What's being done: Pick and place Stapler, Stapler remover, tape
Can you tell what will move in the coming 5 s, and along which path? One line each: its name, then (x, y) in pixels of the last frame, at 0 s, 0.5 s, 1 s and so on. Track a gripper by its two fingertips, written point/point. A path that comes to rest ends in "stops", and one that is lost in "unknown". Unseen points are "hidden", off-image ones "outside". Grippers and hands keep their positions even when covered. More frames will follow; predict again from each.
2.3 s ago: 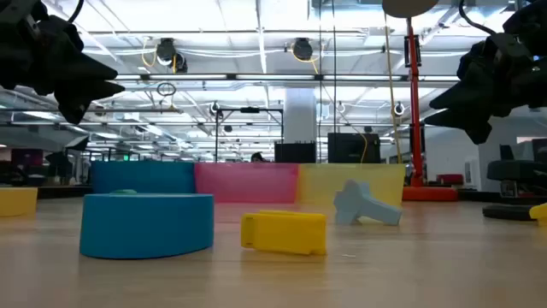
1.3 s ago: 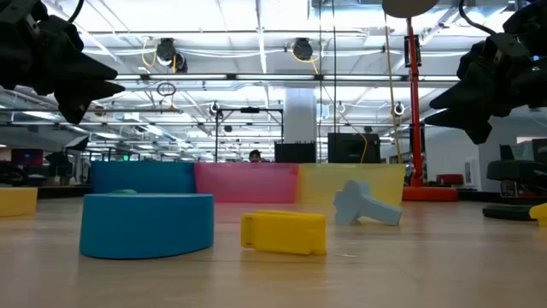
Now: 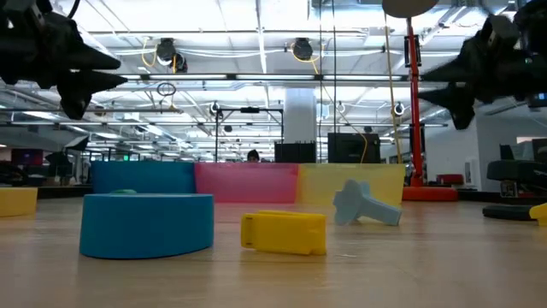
black stapler: (537, 190) (537, 190) (537, 190) (537, 190) (537, 190) (537, 190) (537, 190) (537, 190) (536, 190) (527, 189) (509, 185)
robot's left gripper: (127, 78)/(123, 64) (128, 67)/(123, 50) (130, 60)/(127, 42) (138, 74)/(136, 57) (139, 82)/(138, 65) stops
robot's right gripper: (416, 74)/(412, 89) (430, 9)/(422, 27) (423, 11)/(415, 27) (434, 65)/(425, 77) (492, 83)/(469, 104) outside/(530, 157) outside/(540, 166) outside/(545, 178) outside outside outside

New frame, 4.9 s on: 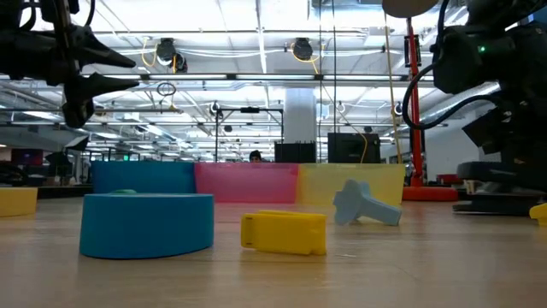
black stapler: (515, 188) (481, 171) (377, 90) (333, 78) (348, 74) (357, 81) (358, 95) (356, 112) (355, 121) (349, 118) (333, 113)
robot's left gripper: (139, 83)/(138, 66) (143, 51)/(141, 32) (148, 31)/(144, 12) outside outside (282, 6)/outside (289, 25)/(303, 6) (290, 56)/(303, 37) (306, 81)/(321, 62) (304, 82)/(321, 63) (265, 54)/(278, 32)
robot's right gripper: outside (535, 180)/(518, 179) (412, 118)/(401, 117) (368, 108)/(358, 107) (391, 101)/(379, 103) (402, 103)/(393, 106) (402, 131)/(393, 132) (400, 141)/(389, 141) (398, 141)/(389, 142) (395, 141)/(386, 143) (358, 123)/(352, 123)

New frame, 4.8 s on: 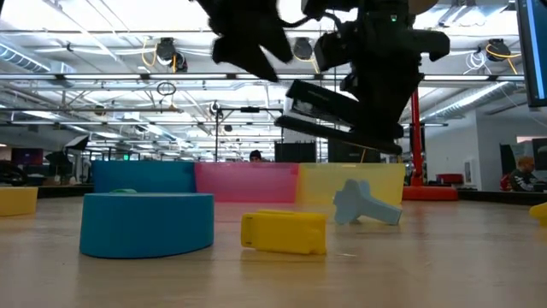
black stapler: (340, 116) (322, 107) (304, 97) (290, 90) (288, 92) (286, 92) (284, 92) (283, 94) (283, 95) (251, 100) (219, 104)
robot's left gripper: (274, 78)/(288, 60) (271, 62)/(285, 37) (282, 76)/(298, 53) (276, 80)/(288, 63) (278, 77)/(286, 64) (279, 75)/(286, 62) (270, 81)/(278, 70) (271, 78)/(276, 72) (271, 78)/(274, 74) (246, 94)/(249, 92) (194, 111)/(197, 113)
robot's right gripper: (382, 135)/(374, 137) (337, 113)/(332, 110) (323, 118)/(317, 113) (329, 121)/(323, 117) (329, 121)/(322, 117) (324, 122)/(318, 121) (323, 122)/(318, 121) (323, 122)/(318, 121) (324, 122)/(319, 121) (331, 123)/(321, 122) (336, 126)/(328, 124)

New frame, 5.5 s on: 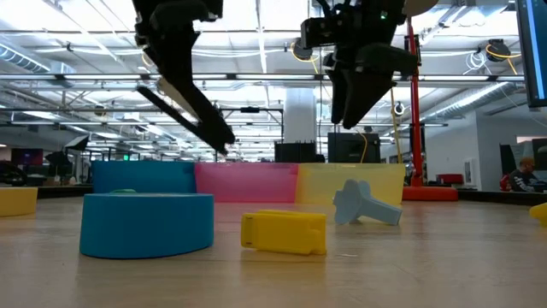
black stapler: (187, 109) (173, 100) (159, 91) (159, 109) (154, 143) (146, 159) hidden hidden hidden hidden hidden
robot's left gripper: (182, 89)/(187, 90) (156, 55)/(165, 56) (149, 59)/(159, 62) (162, 100)/(173, 100) (148, 143)/(160, 141) (147, 156)/(159, 155) (146, 175)/(160, 174) (146, 174)/(164, 174) (152, 157)/(172, 157) (168, 142)/(187, 135) (176, 138)/(194, 130)
robot's right gripper: (349, 131)/(340, 124) (356, 133)/(350, 126) (359, 109)/(360, 107) (397, 100)/(403, 104) (390, 73)/(394, 87) (374, 45)/(375, 62) (394, 44)/(387, 66) (395, 45)/(387, 66) (401, 55)/(394, 75) (447, 88)/(440, 108) outside

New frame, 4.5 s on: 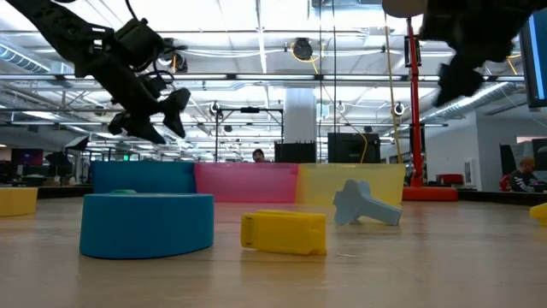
robot's left gripper: (168, 142)/(187, 135) (176, 138)/(194, 130) (179, 137)/(197, 128) (180, 138)/(198, 128) (181, 139)/(198, 129) (178, 142)/(195, 133) stops
robot's right gripper: (447, 88)/(440, 108) outside outside outside outside outside outside outside outside outside outside

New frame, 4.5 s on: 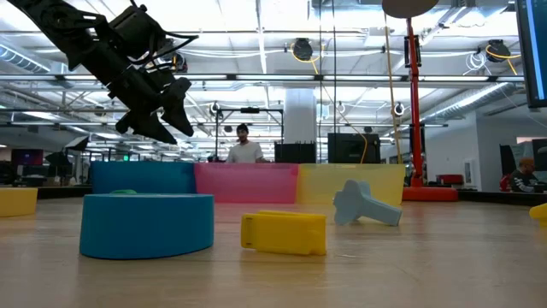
robot's left gripper: (178, 142)/(194, 134) (178, 142)/(194, 134) (178, 142)/(195, 134) (178, 141)/(195, 133) (178, 141)/(195, 133) (178, 141)/(195, 133) (178, 141)/(195, 133) (178, 141)/(195, 133) (181, 139)/(197, 130) (185, 140)/(201, 129) (212, 113)/(220, 93)

